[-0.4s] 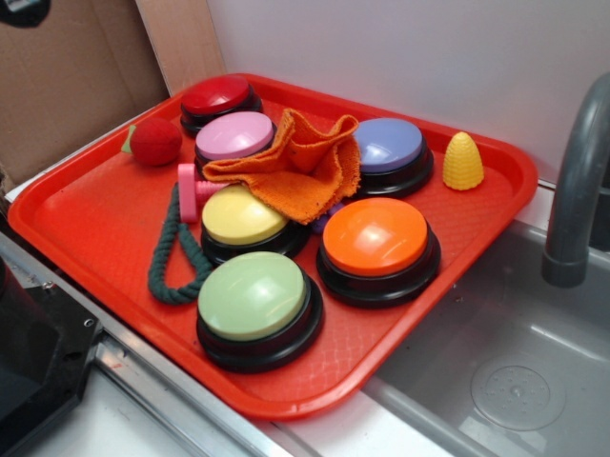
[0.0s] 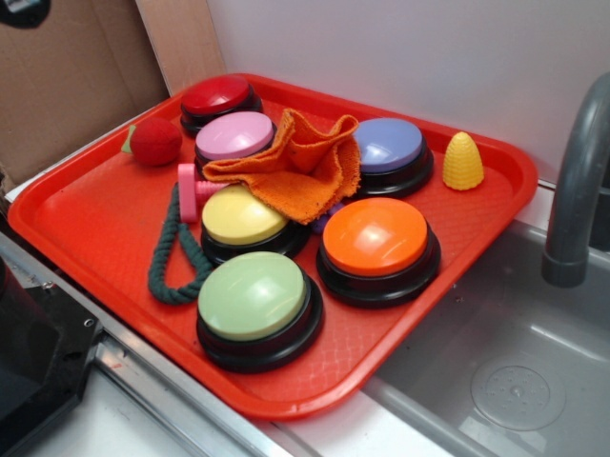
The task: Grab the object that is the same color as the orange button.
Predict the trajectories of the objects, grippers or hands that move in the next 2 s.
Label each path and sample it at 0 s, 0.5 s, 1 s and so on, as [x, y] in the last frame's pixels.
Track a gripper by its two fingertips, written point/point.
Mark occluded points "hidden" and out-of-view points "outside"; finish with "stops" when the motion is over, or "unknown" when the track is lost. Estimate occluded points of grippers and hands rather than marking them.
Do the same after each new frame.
robot's right gripper: outside/[31, 28] [127, 48]/[189, 63] [232, 93]/[297, 112] [272, 145]/[329, 171] [271, 148]/[301, 161]

